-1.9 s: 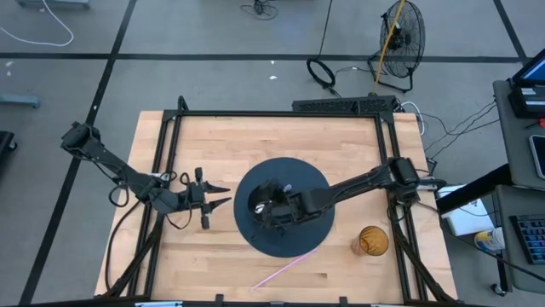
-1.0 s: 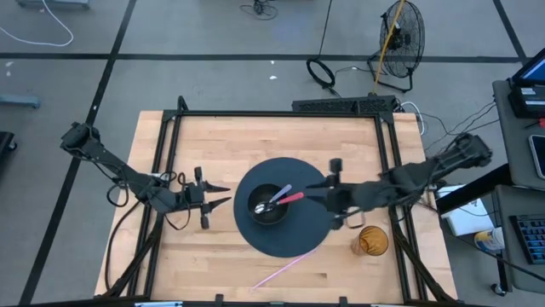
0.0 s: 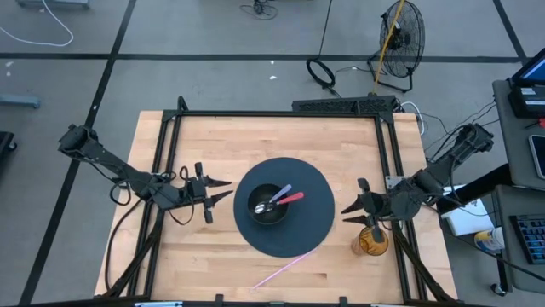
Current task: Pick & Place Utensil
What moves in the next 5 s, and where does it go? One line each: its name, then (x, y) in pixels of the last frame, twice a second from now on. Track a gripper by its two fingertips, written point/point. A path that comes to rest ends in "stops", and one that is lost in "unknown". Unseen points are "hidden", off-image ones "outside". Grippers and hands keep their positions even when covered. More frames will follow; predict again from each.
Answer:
robot's right gripper: (343, 220)/(341, 214) (352, 228)/(351, 222) (361, 215)/(361, 209) (365, 216)/(364, 210) (345, 224)/(343, 218) (327, 221)/(325, 215) (335, 207)/(333, 202) (361, 227)/(359, 222) (367, 229)/(366, 223) (369, 231)/(367, 221) (371, 231)/(370, 223)

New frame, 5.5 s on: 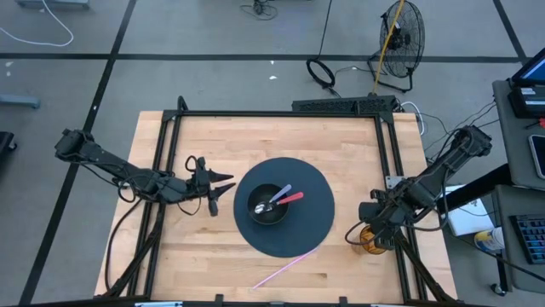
amber plastic cup: (370, 240) (367, 239) (364, 238) (358, 237) (342, 221) (331, 204) (324, 196) (321, 193) stops
robot's right gripper: (367, 231)/(367, 224) (366, 227)/(366, 225) (365, 227)/(365, 227) (359, 225)/(359, 225) (345, 207)/(345, 207) (332, 189)/(332, 189) (322, 179)/(322, 178) (318, 180)/(318, 180) stops

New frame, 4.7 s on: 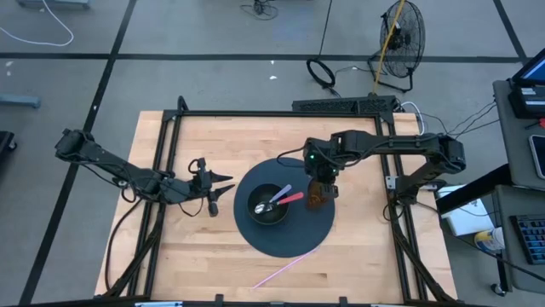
robot's left gripper: (233, 178)/(235, 185) (233, 178)/(235, 185) (233, 178)/(235, 185) (233, 178)/(235, 185) (233, 178)/(235, 185) (233, 178)/(235, 185) (233, 181)/(235, 188) (235, 208)/(233, 216) (243, 233)/(240, 240) (253, 264)/(249, 270) (259, 263)/(256, 270)
robot's right gripper: (317, 181)/(317, 181) (317, 184)/(317, 182) (316, 185)/(316, 182) (315, 183)/(315, 178) (319, 179)/(319, 173) (323, 190)/(323, 183) (323, 224)/(320, 217) (318, 241)/(315, 235) (315, 249)/(312, 243) (315, 242)/(313, 236) (319, 248)/(317, 242)

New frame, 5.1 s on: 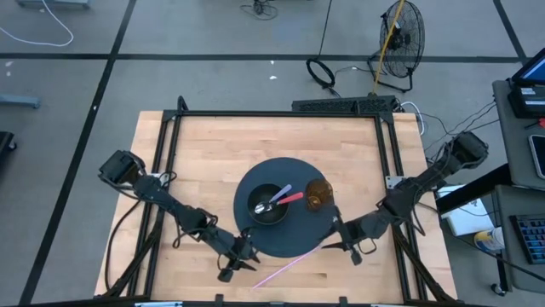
pink straw: (286, 268) (286, 268) (286, 268) (286, 268) (286, 268) (286, 268) (287, 268) (290, 267) (311, 262) (327, 260) (329, 262)
robot's left gripper: (259, 263)/(256, 270) (260, 259)/(257, 266) (253, 253)/(251, 260) (250, 254)/(248, 261) (247, 255)/(245, 262) stops
robot's right gripper: (321, 248)/(319, 243) (321, 259)/(319, 253) (308, 269)/(306, 263) (297, 276)/(294, 270) (290, 280)/(287, 274) (285, 275)/(283, 268) (287, 273)/(285, 266) (292, 268)/(291, 262) (303, 265)/(303, 265) (325, 258)/(326, 257) (332, 265)/(332, 261)

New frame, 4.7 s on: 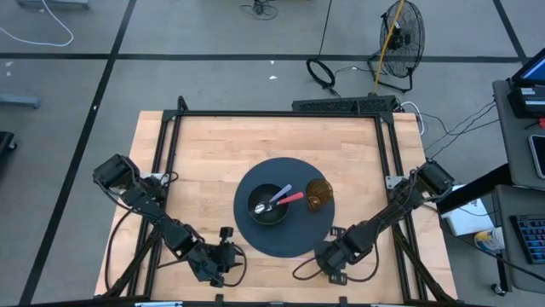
pink straw: (329, 262) (329, 262) (329, 262) (329, 262) (329, 262) (329, 262) (328, 259) (330, 254) (329, 244) (323, 231) (317, 217)
robot's right gripper: (331, 263)/(332, 262) (331, 265)/(331, 259) (314, 264)/(313, 258) (304, 265)/(304, 260) (303, 261)/(302, 255) (304, 264)/(303, 259) (307, 258)/(307, 256) (307, 257)/(307, 257) (307, 258)/(307, 258) (305, 242)/(305, 241) (304, 220)/(304, 220)

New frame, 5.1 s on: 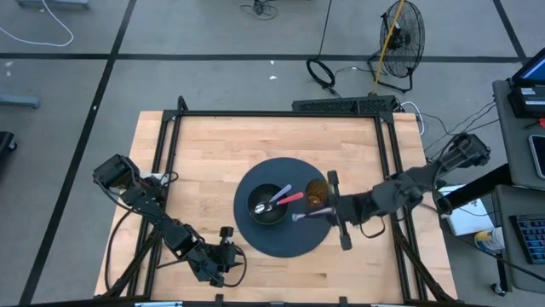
pink straw: (317, 213) (319, 195) (326, 185) (330, 185) (330, 185) (326, 185) (323, 187) (320, 189) stops
robot's left gripper: (244, 256)/(243, 263) (244, 256)/(243, 263) (245, 255)/(243, 262) (253, 239)/(253, 246) (252, 212)/(251, 220) (236, 183)/(236, 191) stops
robot's right gripper: (303, 215)/(303, 215) (307, 195)/(307, 194) (327, 180)/(327, 180) (338, 179)/(338, 178) (336, 179)/(336, 179) (329, 174)/(329, 174) (331, 178)/(331, 178) (323, 183)/(323, 183) (316, 186)/(316, 186) (316, 187)/(316, 185) (318, 187)/(317, 179)

